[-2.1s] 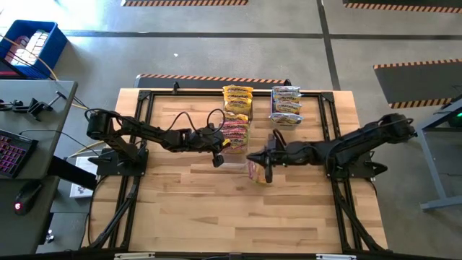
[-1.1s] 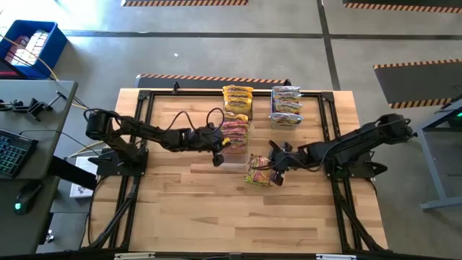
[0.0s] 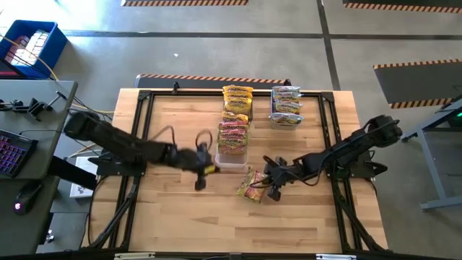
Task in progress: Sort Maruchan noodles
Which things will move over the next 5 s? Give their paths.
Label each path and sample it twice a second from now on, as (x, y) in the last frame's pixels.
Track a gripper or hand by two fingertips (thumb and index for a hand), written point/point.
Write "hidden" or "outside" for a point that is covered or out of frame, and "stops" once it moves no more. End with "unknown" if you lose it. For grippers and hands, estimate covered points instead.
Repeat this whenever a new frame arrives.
pink and green noodle packet: (253, 186) (247, 188) (246, 187) (246, 186) (245, 186) (242, 188) (241, 191) (238, 187) (234, 169) (231, 149) (232, 150)
robot's left gripper: (221, 168)/(221, 170) (229, 185)/(230, 193) (233, 184)/(233, 193) (233, 184)/(233, 185) (238, 179)/(238, 179) (240, 181)/(240, 181) (241, 181)/(241, 181) (237, 177)/(237, 177) (215, 164)/(216, 167) (209, 152)/(209, 154) (209, 151)/(209, 152)
robot's right gripper: (263, 182)/(263, 182) (257, 187)/(257, 187) (256, 188)/(256, 188) (256, 189)/(256, 187) (253, 191)/(253, 179) (251, 186)/(247, 173) (249, 194)/(243, 184) (244, 193)/(242, 190) (243, 174)/(242, 171) (242, 153)/(242, 149) (239, 153)/(239, 149)

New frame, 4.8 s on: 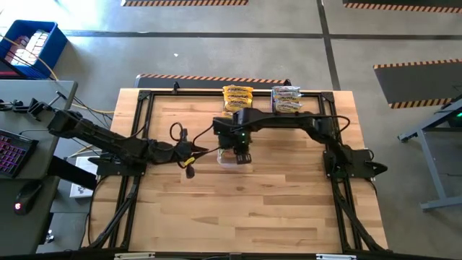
pink and green noodle packet: (232, 149) (232, 151) (232, 155) (232, 158) (232, 166) stops
clear bin of pink noodle packets: (234, 146) (234, 146) (234, 146) (234, 147) (233, 155) stops
robot's left gripper: (209, 151)/(209, 152) (208, 151)/(208, 152) (206, 152)/(206, 153) (206, 155)/(206, 156) (206, 155)/(206, 156) (207, 157)/(207, 157) (212, 161)/(212, 162) (206, 150)/(206, 151) (194, 145)/(194, 146) (186, 145)/(186, 146) (181, 143)/(181, 144)
robot's right gripper: (239, 152)/(238, 149) (238, 156)/(236, 148) (237, 155)/(237, 151) (236, 163)/(236, 163) (233, 176)/(233, 175) (235, 174)/(235, 174) (248, 166)/(248, 166) (276, 152)/(276, 152) (291, 149)/(291, 149) stops

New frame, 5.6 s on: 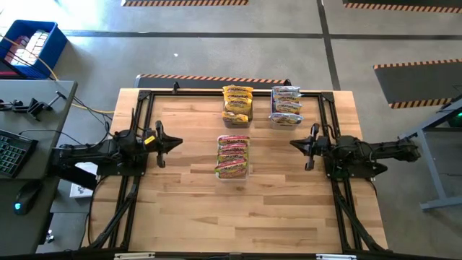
human hand: outside outside outside outside outside outside (34, 214)/(21, 192) (35, 208)/(26, 189) (37, 202)/(31, 185) stops

